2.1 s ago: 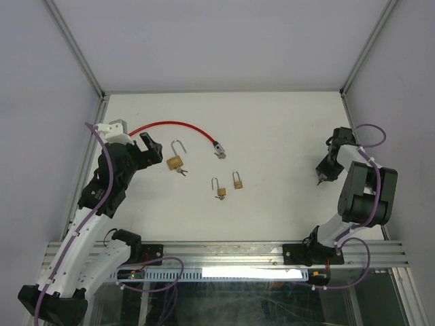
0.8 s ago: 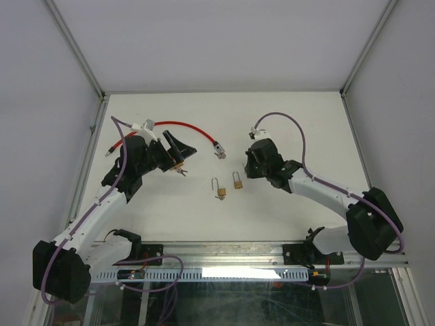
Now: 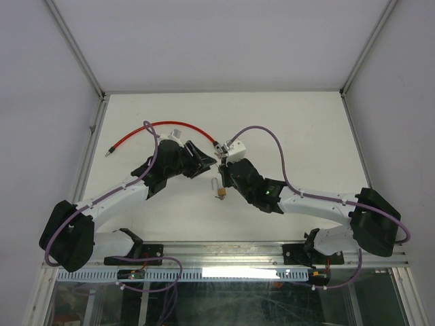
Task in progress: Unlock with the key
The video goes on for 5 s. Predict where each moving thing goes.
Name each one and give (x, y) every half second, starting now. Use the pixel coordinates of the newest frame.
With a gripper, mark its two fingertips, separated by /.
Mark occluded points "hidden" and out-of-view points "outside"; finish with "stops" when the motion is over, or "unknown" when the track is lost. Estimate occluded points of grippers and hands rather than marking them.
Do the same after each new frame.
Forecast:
small silver keys: (220, 167) (217, 167) (215, 166) (216, 165) (219, 165) (222, 164) (223, 166) (223, 167) (239, 169) (256, 171) (263, 172)
robot's left gripper: (209, 166)/(215, 161) (212, 166)/(215, 163) (212, 165)/(213, 164) (211, 151)/(212, 151) (220, 155)/(220, 156) (223, 156)/(223, 156) (224, 156)/(224, 157) (224, 155)/(224, 156) (219, 154)/(230, 158) (220, 170)/(240, 168) (225, 181)/(245, 180)
robot's right gripper: (220, 168)/(220, 168) (217, 171)/(217, 171) (216, 171)/(216, 171) (219, 170)/(230, 164) (225, 163)/(231, 155) (222, 167)/(224, 162) (222, 166)/(223, 163) (223, 165)/(223, 165) (237, 167)/(237, 167) (258, 170)/(258, 170) (265, 171)/(265, 171)

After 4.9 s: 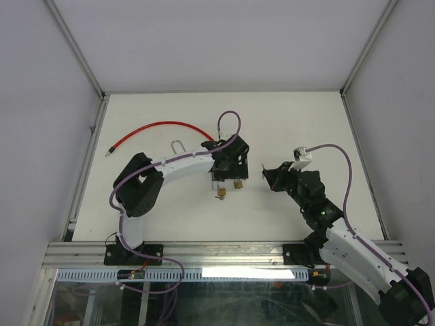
small brass padlock: (237, 181) (237, 181) (235, 181) (235, 181) (232, 177) (225, 164) stops
small silver keys: (263, 172) (264, 173) (264, 175) (262, 176) (257, 178) (243, 183) (235, 182) (233, 179) (233, 178) stops
robot's left gripper: (224, 180)/(244, 179) (230, 184)/(242, 183) (231, 184)/(239, 184) (231, 184)/(238, 184) (227, 182)/(233, 181) (224, 167)/(230, 164) stops
robot's right gripper: (264, 171)/(264, 171) (266, 172)/(266, 172) (265, 173)/(265, 173) (264, 174)/(264, 174) (259, 177)/(259, 177) (243, 185)/(243, 185) (235, 180)/(235, 180) (233, 179)/(233, 179) (234, 178)/(234, 178) (234, 178)/(234, 178) (232, 175)/(232, 175)

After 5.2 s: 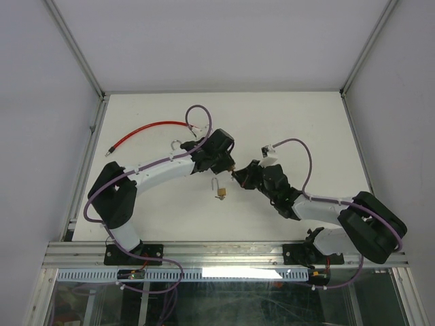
small brass padlock: (228, 164) (229, 158) (228, 152) (228, 153) (228, 164) (231, 170) (239, 177) (251, 185) (247, 189) (239, 187) (239, 187)
small silver keys: (232, 174) (233, 169) (232, 164) (230, 167) (228, 177) (231, 182) (240, 190) (253, 199) (248, 201) (243, 200) (243, 200)
robot's left gripper: (227, 168)/(233, 165) (229, 164)/(235, 161) (230, 155)/(234, 153) (228, 155)/(233, 155) (226, 167)/(231, 169) (230, 170)/(235, 173) (222, 168)/(240, 177) (207, 161)/(226, 164) (194, 161)/(213, 161) (181, 161)/(200, 154) (150, 159)/(169, 148)
robot's right gripper: (233, 172)/(233, 172) (234, 167)/(234, 167) (233, 159)/(233, 159) (231, 162)/(234, 161) (234, 156)/(241, 151) (227, 159)/(229, 158) (233, 164)/(233, 164) (253, 177)/(253, 177) (243, 179)/(243, 179) (231, 175)/(238, 175) (259, 159)/(281, 161)

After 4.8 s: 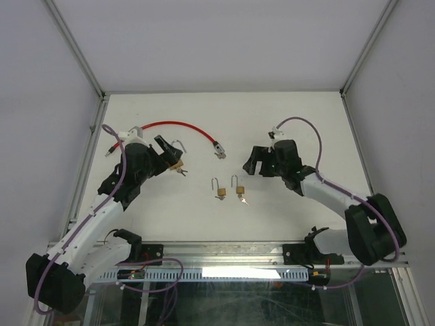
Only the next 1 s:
robot's left gripper: (163, 162)/(181, 151) (121, 147)/(144, 137) (119, 150)/(143, 141)
robot's right gripper: (244, 167)/(262, 167) (287, 151)/(311, 156) (295, 150)/(319, 157)

